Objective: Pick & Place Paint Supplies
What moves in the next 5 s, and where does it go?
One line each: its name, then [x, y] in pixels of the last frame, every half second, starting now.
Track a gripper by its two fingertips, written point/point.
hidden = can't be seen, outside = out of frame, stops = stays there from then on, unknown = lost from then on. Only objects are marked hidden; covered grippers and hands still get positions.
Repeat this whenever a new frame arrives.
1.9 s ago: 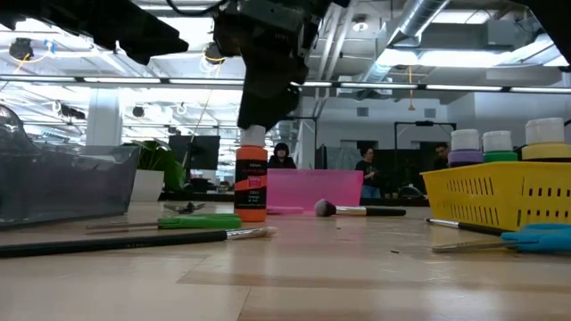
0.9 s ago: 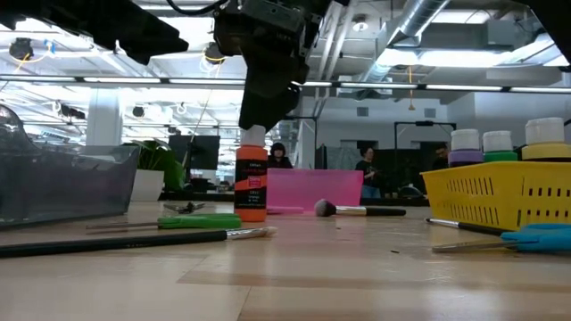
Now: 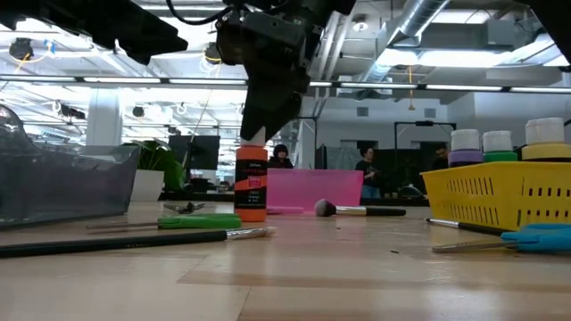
orange paint bottle: [251, 176] [251, 176] [287, 117] [395, 92] [473, 96] [494, 116] [494, 134] [497, 155] [498, 170] [497, 177] [497, 178]
robot's left gripper: [187, 43]/[178, 33] [187, 43]/[178, 33] [187, 46]/[177, 36] [186, 49]/[176, 39] [192, 54]/[185, 46] stops
robot's right gripper: [247, 137]/[255, 148] [250, 140]/[252, 144] [284, 81]/[286, 91] [388, 34]/[389, 46] [471, 59]/[473, 69] [485, 86]/[486, 94] [484, 106]/[484, 111] [494, 121]/[491, 124] [491, 126]/[486, 129] [494, 143]/[488, 145] [487, 112]/[479, 123]

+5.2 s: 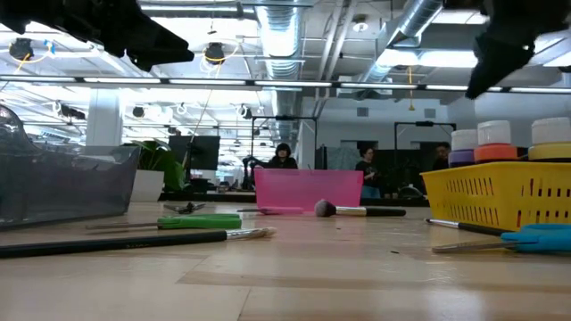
blue scissors: [521, 241] [521, 241] [521, 241] [521, 241] [521, 241] [521, 241] [521, 241] [525, 242] [525, 241] [522, 198] [459, 95]
robot's right gripper: [476, 85]/[471, 101] [486, 50]/[484, 76] outside outside outside outside outside outside outside outside [526, 105]/[526, 105]

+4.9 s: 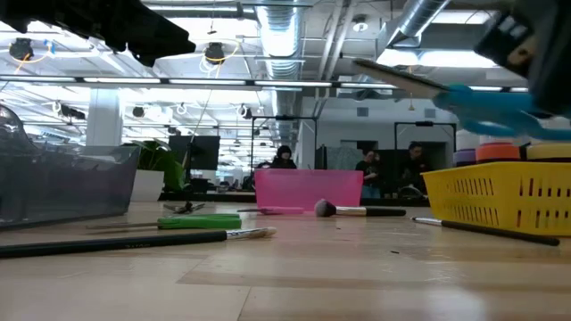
blue scissors: [476, 104] [393, 59] [320, 59] [305, 80] [319, 102] [315, 124] [316, 145] [316, 162] [315, 162] [312, 178] [309, 202]
robot's right gripper: [544, 118]/[544, 118] [419, 66]/[419, 66] [329, 59]/[329, 59] [306, 82]/[306, 82] [326, 103]/[326, 103] [318, 123]/[318, 123] [300, 134]/[300, 134] [312, 158]/[312, 158] [310, 159]/[310, 159] [311, 159]/[311, 159] [307, 157]/[313, 159]

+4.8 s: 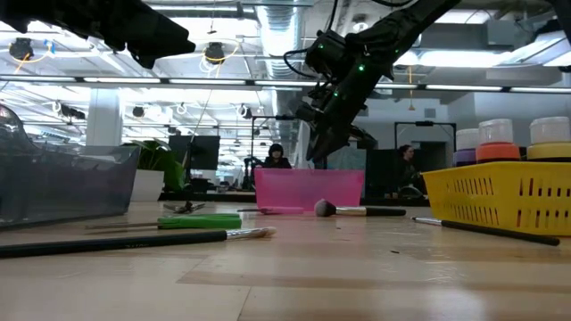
robot's right gripper: [308, 158]/[313, 159] [298, 152]/[305, 154] [293, 149]/[300, 151] [287, 151]/[291, 154] [302, 156]/[300, 156] [287, 158]/[284, 156] [285, 185]/[282, 182] [293, 208]/[289, 204] stops

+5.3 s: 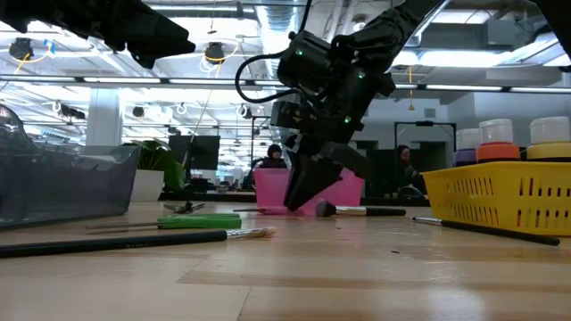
pink scissors: [272, 210] [267, 211] [266, 211] [271, 211] [271, 211] [271, 211] [271, 205] [272, 191] [284, 133] [308, 77] [318, 99]
robot's right gripper: [291, 208]/[287, 205] [288, 231]/[285, 228] [289, 229]/[287, 227] [306, 238]/[304, 237] [306, 239]/[304, 237] [302, 232]/[302, 232] [289, 220]/[289, 220] [290, 214]/[290, 214] [296, 140]/[296, 140] [317, 78]/[317, 78] [322, 100]/[322, 100]

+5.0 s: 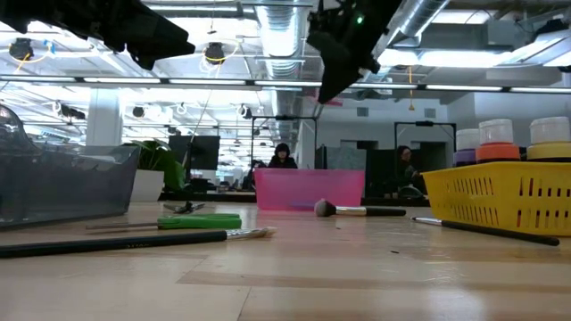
pink scissors: [318, 99] [318, 125] [320, 147] [311, 164] [304, 170] [302, 171] [302, 173] [302, 190] [302, 198] stops
robot's left gripper: [195, 47]/[189, 36] [195, 47]/[189, 36] [195, 47]/[189, 36] [195, 47]/[189, 36] [195, 47]/[189, 36] [195, 47]/[189, 36] [195, 47]/[189, 36] [195, 47]/[189, 35] [195, 47]/[189, 35] [195, 47]/[189, 35] [200, 32]/[194, 18]
robot's right gripper: [322, 100]/[322, 100] [309, 110]/[309, 110] [319, 146]/[319, 146] [307, 149]/[307, 149] [301, 166]/[301, 166] [301, 166]/[301, 166] [301, 166]/[302, 167] [299, 165]/[303, 167] [290, 159]/[293, 162] [293, 20]/[288, 30] outside

